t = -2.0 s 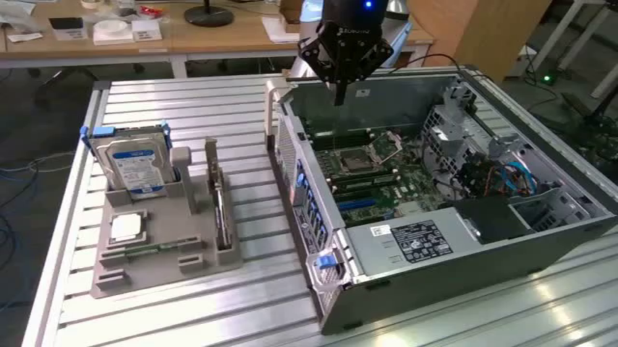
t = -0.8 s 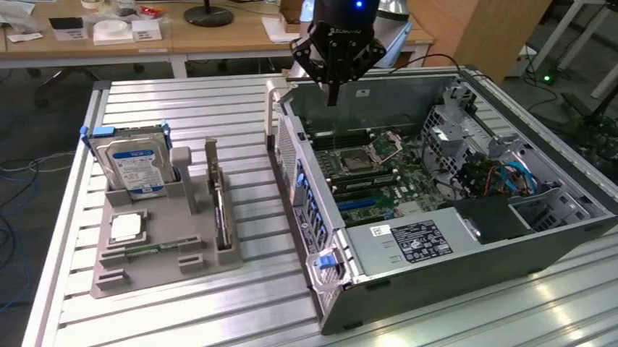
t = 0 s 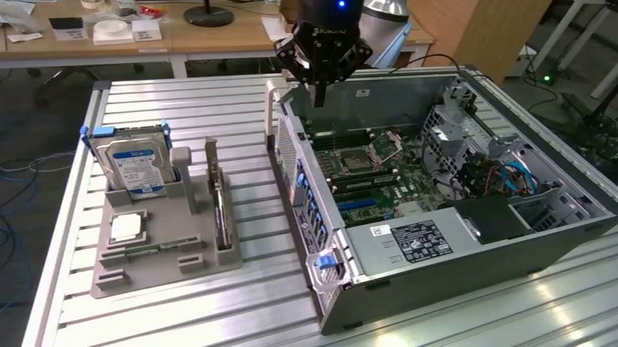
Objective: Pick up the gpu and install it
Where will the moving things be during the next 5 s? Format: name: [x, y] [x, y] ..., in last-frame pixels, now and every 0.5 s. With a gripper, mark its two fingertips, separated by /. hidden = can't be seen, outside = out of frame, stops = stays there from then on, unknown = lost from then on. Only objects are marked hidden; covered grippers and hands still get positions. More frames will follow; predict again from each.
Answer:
gripper: [315, 105]/[315, 105] [307, 106]/[307, 106] [300, 106]/[300, 106] [294, 107]/[294, 107] [288, 107]/[287, 107] [282, 108]/[281, 108] [275, 109]/[275, 109] [269, 109]/[269, 109] [264, 110]/[263, 110] [258, 110]/[257, 110] [252, 111]/[251, 111]

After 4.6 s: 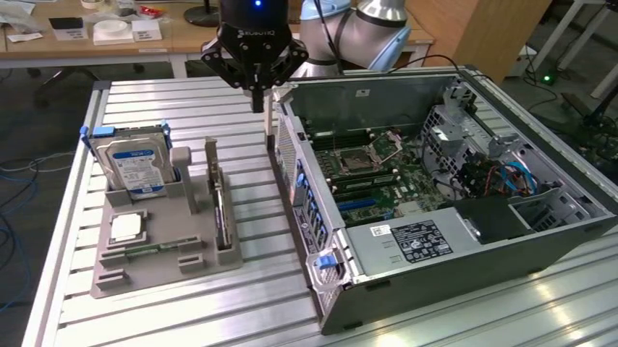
gripper: [256, 111]/[256, 111] [250, 111]/[250, 111] [244, 112]/[244, 112] [237, 113]/[237, 113] [231, 113]/[230, 113] [224, 114]/[224, 114] [218, 115]/[218, 115] [212, 116]/[211, 116] [209, 118]/[209, 118] [205, 121]/[204, 121] [196, 123]/[195, 123]

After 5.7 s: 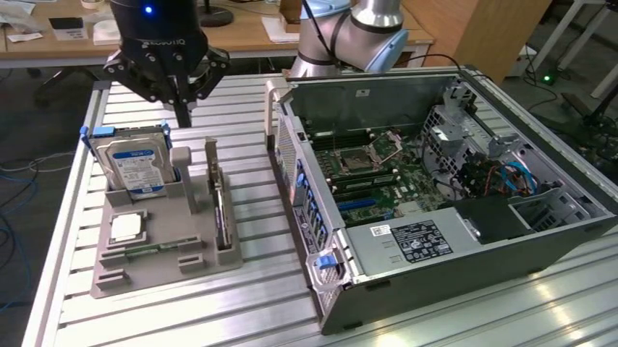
gripper: [185, 125]/[184, 125] [179, 126]/[178, 126] [176, 126]/[175, 126] [176, 126]/[175, 126] [176, 126]/[175, 126] [180, 126]/[172, 127] [188, 125]/[162, 127] [194, 125]/[157, 127] [198, 128]/[163, 132] [203, 132]/[168, 136] [204, 137]/[170, 141]

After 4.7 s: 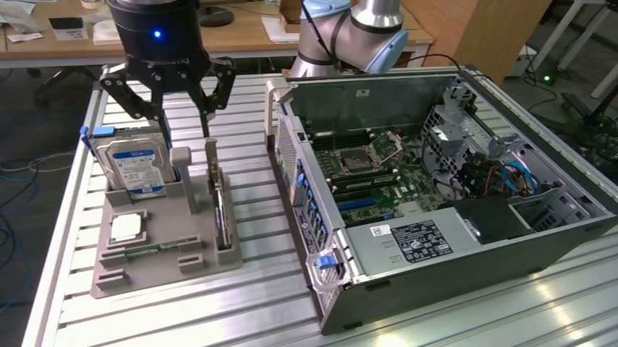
gripper: [204, 134]/[169, 138] [204, 139]/[170, 143] [206, 144]/[171, 149] [211, 148]/[172, 153] [212, 153]/[174, 158] [213, 160]/[175, 165] [220, 164]/[182, 169] [223, 168]/[186, 173] [224, 173]/[188, 177] [224, 177]/[189, 181] [226, 182]/[190, 187]

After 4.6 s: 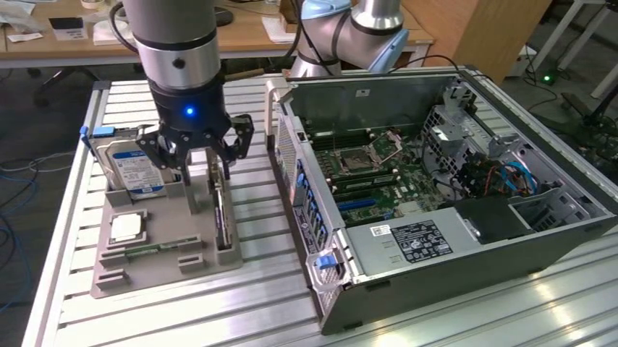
gripper: [224, 178]/[189, 182] [226, 183]/[191, 188] [227, 188]/[192, 193] [228, 192]/[194, 196] [229, 195]/[195, 200] [230, 200]/[197, 205] [231, 203]/[198, 208] [232, 207]/[199, 212] stops

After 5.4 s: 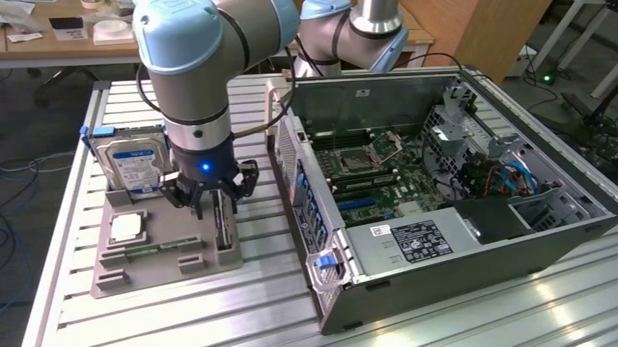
gripper: [232, 211]/[201, 216] [232, 212]/[201, 217] [232, 214]/[202, 219] [230, 214]/[204, 219] [228, 215]/[207, 218] [228, 215]/[208, 218] [227, 215]/[211, 218] stops

